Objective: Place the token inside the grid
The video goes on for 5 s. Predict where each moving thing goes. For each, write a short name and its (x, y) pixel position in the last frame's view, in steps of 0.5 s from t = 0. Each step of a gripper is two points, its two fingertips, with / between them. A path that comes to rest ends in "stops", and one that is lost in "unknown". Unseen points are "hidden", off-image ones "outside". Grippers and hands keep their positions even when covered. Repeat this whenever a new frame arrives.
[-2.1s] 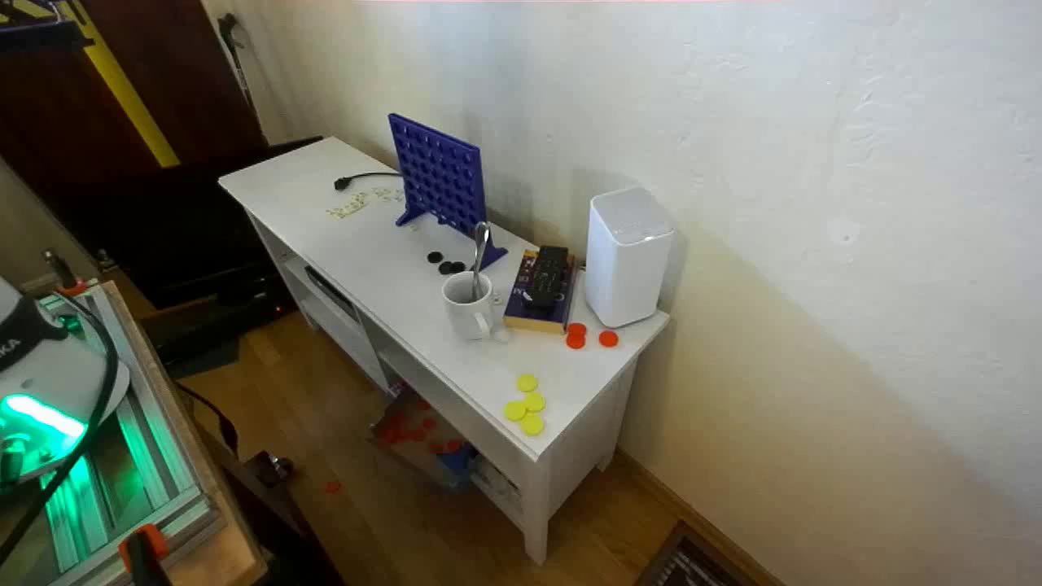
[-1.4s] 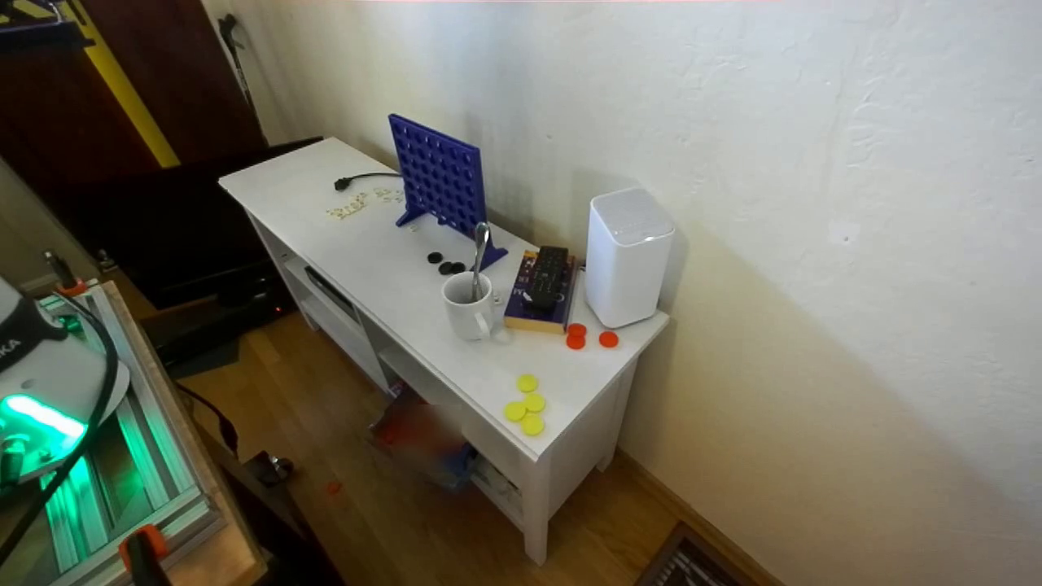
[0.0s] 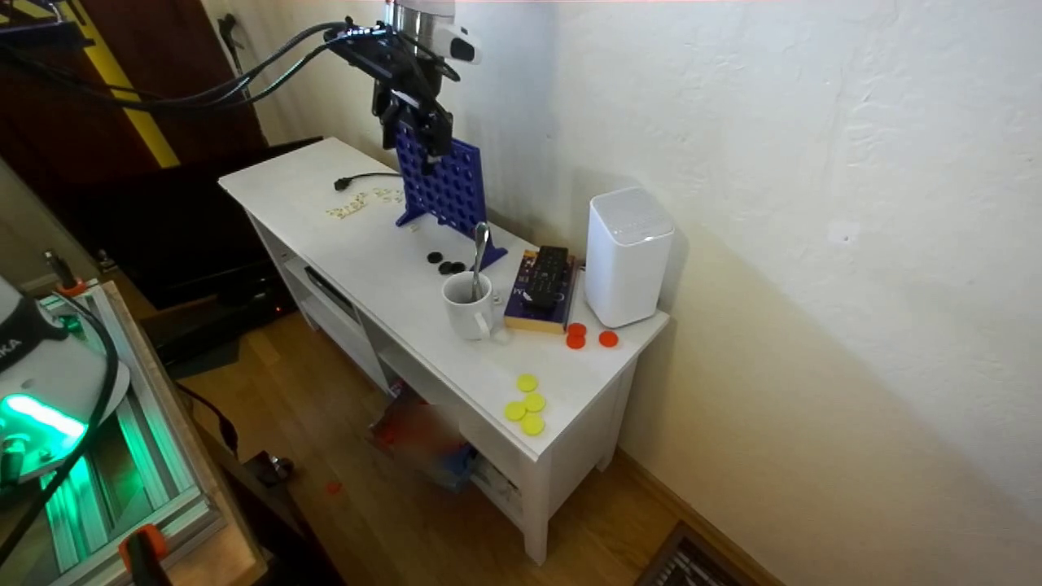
gripper: (428, 175)/(393, 151) (446, 228)/(410, 202) (436, 235)/(408, 207) (433, 235)/(405, 209) (429, 238)/(406, 213) (439, 246)/(416, 221) (457, 249)/(436, 225) (463, 264)/(445, 240) (459, 272)/(444, 248) stops

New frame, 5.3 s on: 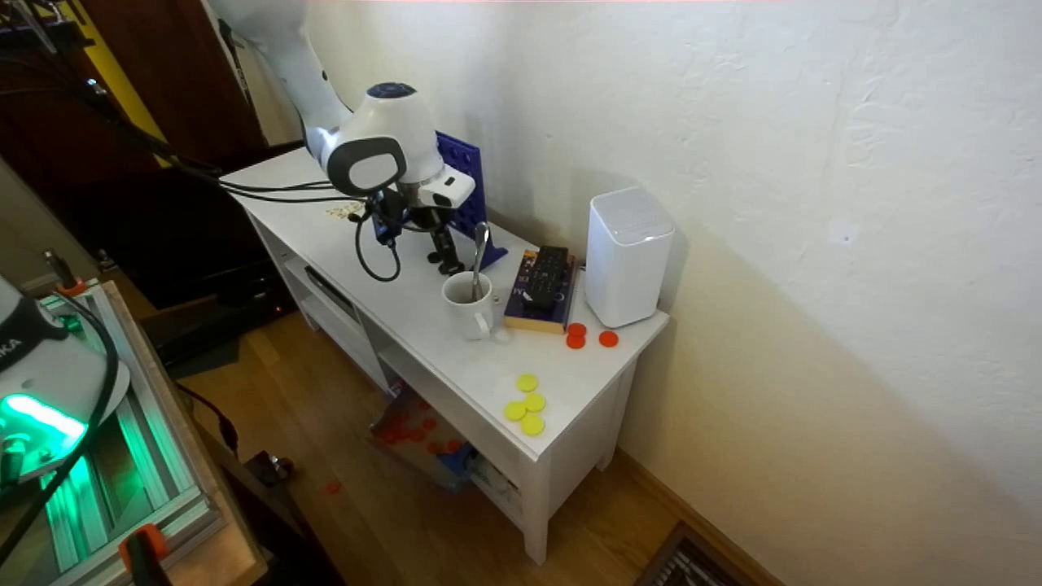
black round token: (446, 269) (446, 268) (447, 263) (443, 254) (432, 243) (391, 212) (335, 143) (303, 87) (332, 81) (352, 72) (347, 90)
gripper: (455, 275)/(447, 257) (453, 275)/(447, 261) (453, 265)/(452, 261) (448, 255)/(446, 253) (437, 242)/(436, 239) (401, 226)/(399, 224) (328, 115)/(326, 112) (303, 84)/(300, 81) (355, 78)/(353, 74) (355, 69)/(354, 66) (348, 85)/(348, 81)

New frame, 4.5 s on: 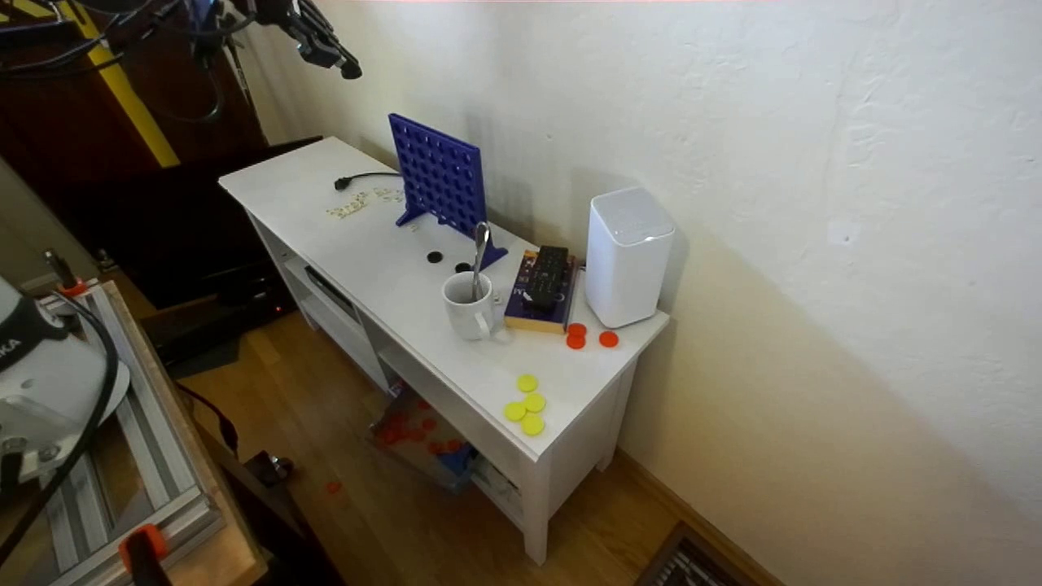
black round token: (352, 72) (346, 87) (337, 54) (361, 45) (386, 37) (407, 72) (427, 96) (432, 109) (433, 118) (432, 125) (439, 125)
gripper: (355, 70)/(354, 66) (345, 85)/(346, 81) (333, 42)/(336, 40) (340, 20)/(344, 19) (379, 23)/(384, 21) (404, 64)/(409, 63) (427, 91)/(431, 90) (429, 104)/(433, 103) (430, 108)/(434, 107) (428, 117)/(432, 117) (434, 119)/(438, 119)

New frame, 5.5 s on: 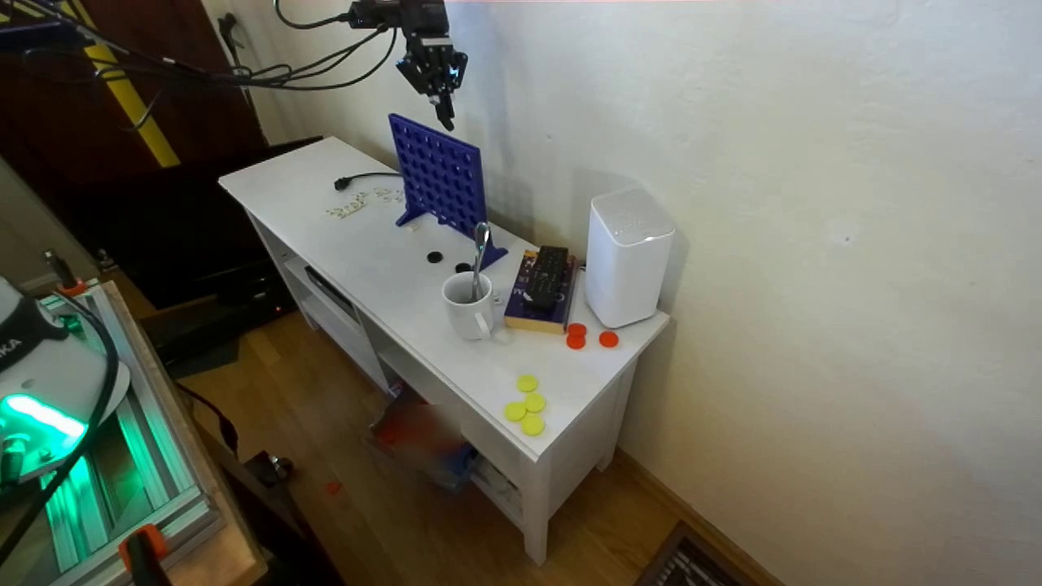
gripper: (445, 118)/(449, 117) (451, 124)/(455, 123) (446, 127)/(450, 126) (449, 128)/(453, 127) (452, 129)/(456, 129) (452, 131)/(456, 131) (450, 133)/(454, 132) (445, 135)/(452, 135) (433, 127)/(460, 125) (422, 87)/(447, 86) (402, 103)/(411, 98)

